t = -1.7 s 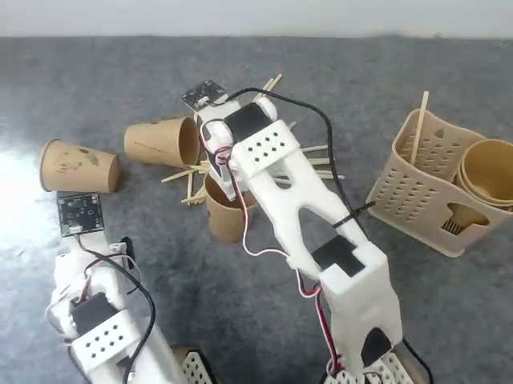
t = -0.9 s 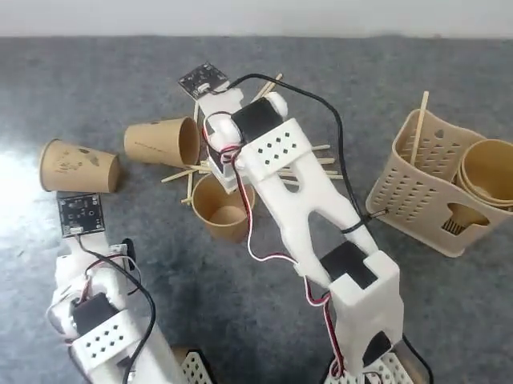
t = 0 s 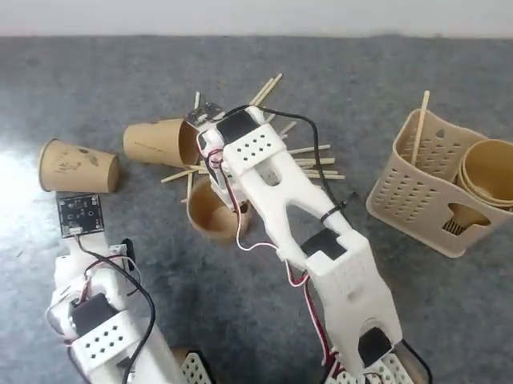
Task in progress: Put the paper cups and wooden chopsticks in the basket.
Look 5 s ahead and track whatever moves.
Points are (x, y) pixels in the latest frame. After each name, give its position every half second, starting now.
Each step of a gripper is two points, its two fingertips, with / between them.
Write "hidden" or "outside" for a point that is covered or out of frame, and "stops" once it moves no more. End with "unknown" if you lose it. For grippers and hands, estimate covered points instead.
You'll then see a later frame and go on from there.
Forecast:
brown paper cup: (219, 210) (265, 165) (319, 134) (409, 159) (499, 183) (499, 184) (487, 171) (494, 179) (496, 182) (498, 174) (496, 171)
right gripper: (236, 205)/(243, 200) (288, 161)/(295, 157) (346, 132)/(353, 130) (430, 162)/(433, 162) (511, 192)/(511, 194) (511, 190)/(511, 191) (509, 164)/(511, 165) (511, 174)/(511, 174) (511, 177)/(511, 177) (511, 173)/(511, 174) (511, 160)/(511, 164)

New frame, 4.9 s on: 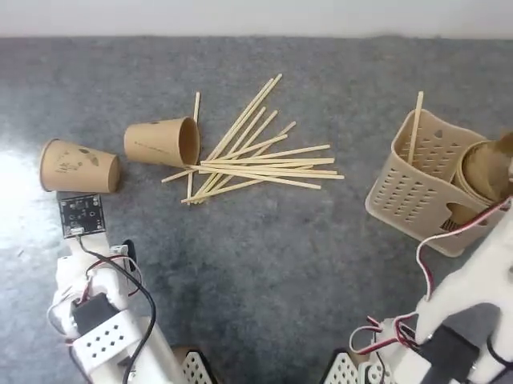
left gripper: (123, 242)/(128, 240) (123, 242)/(128, 240) (123, 242)/(128, 240) (107, 227)/(115, 224) (48, 172)/(66, 165) (26, 149)/(56, 133) (25, 152)/(54, 137) (31, 163)/(56, 149) (42, 163)/(60, 151) (51, 163)/(62, 154) (36, 161)/(43, 151)
right gripper: (511, 162)/(511, 165) (507, 155)/(511, 159) (501, 148)/(511, 154) (443, 176)/(476, 174) (367, 214)/(394, 206) (355, 214)/(381, 206) stops

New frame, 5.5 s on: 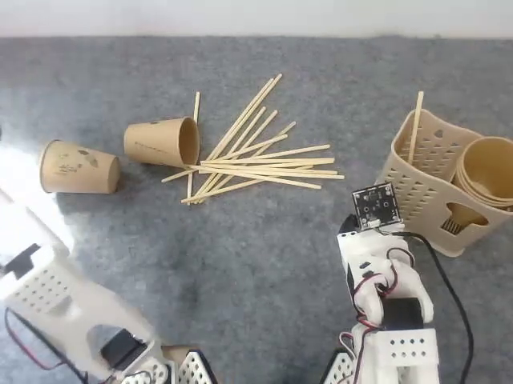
brown paper cup with leaf print: (79, 168) (79, 168) (90, 169) (105, 170) (136, 165) (155, 156) (156, 141) (156, 132) stops
brown paper cup: (163, 142) (163, 142) (168, 141) (176, 139) (191, 133) (202, 128) (204, 127) stops
left gripper: (0, 152)/(0, 134) (0, 169)/(5, 159) (27, 170)/(34, 162) (61, 166)/(69, 159) (106, 159)/(114, 155) (133, 148)/(142, 144) (134, 131)/(146, 126) (127, 123)/(145, 116) (108, 129)/(136, 119) (98, 136)/(132, 125) (118, 140)/(140, 134)

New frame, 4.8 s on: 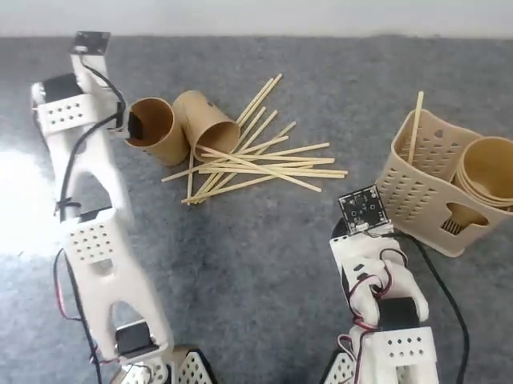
brown paper cup with leaf print: (155, 131) (151, 138) (151, 115) (238, 133) (280, 165) (292, 206) (291, 214) (286, 214) (281, 214) stops
left gripper: (111, 142)/(142, 134) (129, 138)/(136, 135) (123, 117)/(131, 114) (206, 131)/(213, 132) (251, 159)/(258, 162) (272, 199)/(279, 202) (268, 201)/(280, 206) (257, 195)/(276, 200) (232, 185)/(259, 189) (151, 157)/(190, 156) (119, 180)/(159, 175)
right gripper: (341, 220)/(368, 211) (341, 221)/(368, 212) (341, 221)/(368, 212) (341, 221)/(367, 213) (377, 220)/(403, 214) (437, 217)/(463, 217) (438, 212)/(465, 213) (424, 207)/(453, 207) (410, 198)/(440, 197) (395, 177)/(427, 172) (358, 163)/(390, 155)

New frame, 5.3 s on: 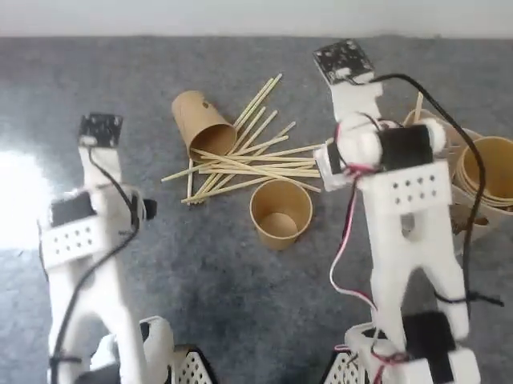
brown paper cup with leaf print: (281, 214) (281, 214) (281, 214) (281, 214) (278, 217) (304, 192) (366, 149) (420, 158) (469, 181) (502, 184) (499, 169)
left gripper: (120, 214)/(156, 208) (146, 222)/(173, 218) (154, 218)/(180, 217) stops
right gripper: (328, 158)/(358, 148) (294, 175)/(320, 162) (296, 199)/(319, 185) (298, 209)/(316, 195) (300, 212)/(309, 204) (327, 188)/(334, 184) (391, 145)/(398, 144) (441, 157)/(446, 158) (486, 184)/(488, 186) (511, 191)/(511, 193) (511, 175)/(511, 177)

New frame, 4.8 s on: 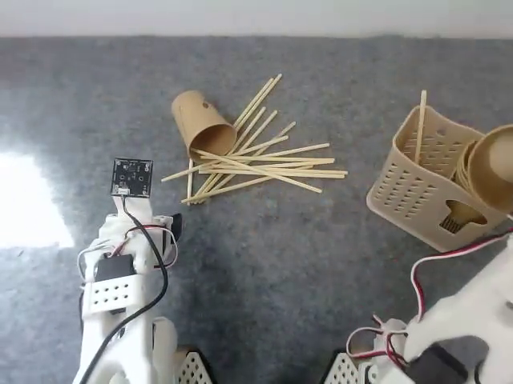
brown paper cup with leaf print: (505, 167) (490, 171) (489, 172) (503, 187) (507, 188) (503, 178) (500, 169) (499, 161) (492, 170) stops
left gripper: (155, 214)/(180, 214) (155, 214)/(180, 214) (155, 214)/(180, 214) (155, 215)/(180, 215) (155, 215)/(180, 215) (155, 215)/(180, 215) (154, 215)/(180, 215) (152, 216)/(178, 215) (152, 216)/(178, 215) (152, 216)/(178, 215) (163, 206)/(188, 207)
right gripper: (511, 178)/(511, 179) (511, 171)/(511, 173) (511, 178)/(511, 179) (511, 197)/(511, 199) (511, 200)/(511, 202) (511, 189)/(511, 191) (511, 179)/(511, 182) (511, 170)/(511, 178) (511, 168)/(511, 176) (415, 164)/(450, 160) (345, 210)/(375, 198)

